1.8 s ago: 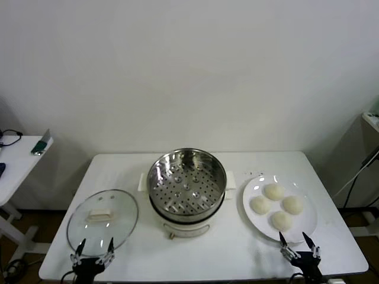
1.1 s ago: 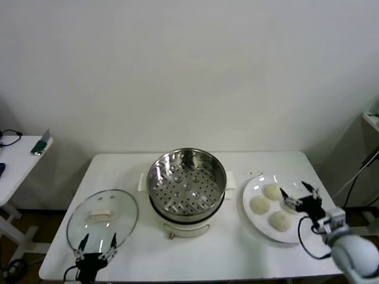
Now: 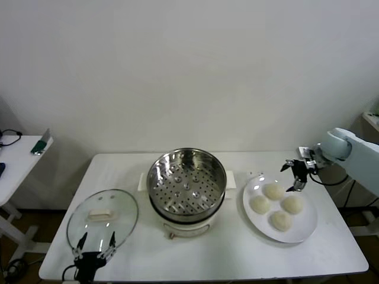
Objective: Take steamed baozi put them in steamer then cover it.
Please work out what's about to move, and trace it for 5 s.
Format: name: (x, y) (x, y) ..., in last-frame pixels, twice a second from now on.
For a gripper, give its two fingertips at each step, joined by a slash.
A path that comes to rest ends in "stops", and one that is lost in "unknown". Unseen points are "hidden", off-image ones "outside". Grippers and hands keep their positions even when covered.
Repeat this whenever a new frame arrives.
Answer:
white baozi: (273, 191) (273, 191) (273, 189) (270, 179) (236, 148) (202, 152) (190, 165) (187, 170) stops
robot's right gripper: (283, 175)/(289, 194) (275, 181)/(281, 199) (274, 184)/(278, 199) (265, 162)/(272, 177) (218, 131)/(234, 143) (187, 156)/(206, 159) (182, 167)/(199, 168) (175, 168)/(197, 169) (204, 148)/(226, 158) (262, 162)/(276, 182) (266, 184)/(273, 205)

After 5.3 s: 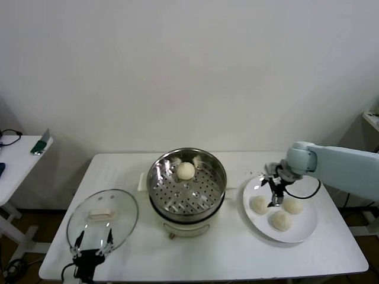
white baozi: (260, 205) (260, 205) (259, 197) (234, 180) (191, 157) (171, 179) (166, 186) stops
robot's right gripper: (263, 189)/(269, 210) (261, 195)/(265, 213) (261, 192)/(264, 207) (239, 151)/(243, 168) (186, 155)/(191, 173) (172, 172)/(175, 188) (167, 173)/(172, 194) (211, 156)/(220, 178) (280, 186)/(290, 210) (288, 207)/(296, 230) (284, 210)/(290, 232)

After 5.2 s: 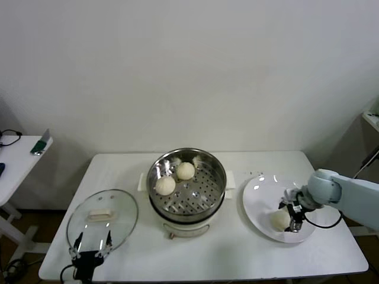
white baozi: (281, 221) (280, 219) (259, 168) (213, 165) (193, 190) (188, 203) stops
robot's right gripper: (280, 210)/(286, 232) (277, 209)/(282, 227) (251, 156)/(262, 172) (195, 163)/(214, 171) (182, 195)/(202, 199) (179, 204)/(202, 207) (190, 182)/(214, 190) (259, 148)/(278, 166) (298, 178)/(311, 199) (296, 192)/(304, 213) (292, 196)/(299, 214)

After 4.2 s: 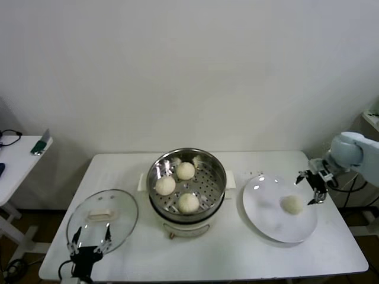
white baozi: (293, 205) (293, 204) (293, 203) (270, 185) (232, 156) (213, 167) (207, 178) (206, 182) (205, 185) stops
robot's left gripper: (80, 226)/(107, 224) (79, 227)/(107, 225) (79, 227)/(106, 225) (80, 225)/(107, 223) (80, 224)/(107, 222) (79, 225)/(107, 223) (79, 225)/(107, 223) (79, 225)/(106, 222) (75, 221)/(103, 219) (70, 214)/(100, 214) (70, 212)/(99, 213)
robot's right gripper: (299, 187)/(310, 208) (293, 193)/(301, 214) (292, 197)/(298, 213) (280, 176)/(286, 191) (229, 142)/(235, 159) (209, 163)/(213, 180) (208, 175)/(212, 191) (203, 167)/(208, 188) (198, 136)/(194, 158) (243, 119)/(227, 135) (284, 146)/(263, 154)

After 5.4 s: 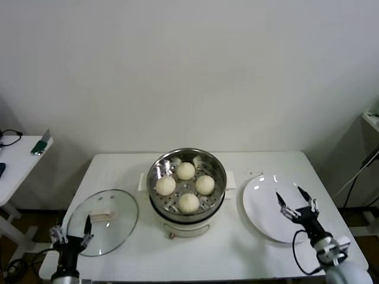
glass lid with white handle: (102, 222) (102, 222) (102, 222) (102, 222) (96, 214) (90, 205) (97, 192) (126, 175) (163, 177) (192, 180) (190, 181)
robot's left gripper: (64, 208)/(89, 215) (87, 207)/(98, 219) (95, 205)/(99, 219) (95, 198)/(97, 210) (95, 203)/(95, 207) (90, 196)/(91, 197) (71, 167)/(72, 168) (113, 154)/(114, 156) (165, 154)/(166, 156) (184, 157)/(185, 159) (183, 160)/(183, 161)
robot's right gripper: (299, 191)/(277, 195) (297, 213)/(275, 217) (298, 218)/(275, 223) (298, 222)/(274, 226) (297, 221)/(273, 225) (299, 219)/(275, 223) (300, 218)/(276, 222) (296, 217)/(273, 222) (298, 217)/(275, 222) stops

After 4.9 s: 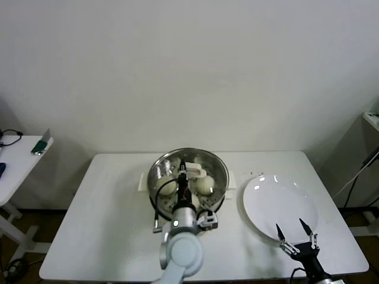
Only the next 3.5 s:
robot's left gripper: (183, 159)/(183, 161) (181, 160)/(181, 161) (186, 159)/(187, 165) (185, 156)/(192, 172) (145, 169)/(164, 184) (90, 192)/(118, 198) (84, 208)/(110, 210) (85, 214)/(111, 215)
robot's right gripper: (300, 219)/(277, 224) (300, 220)/(276, 225) (299, 221)/(275, 225) (305, 221)/(281, 223) (303, 219)/(279, 220) (302, 219)/(278, 220) (302, 219)/(279, 220) (305, 218)/(281, 218)

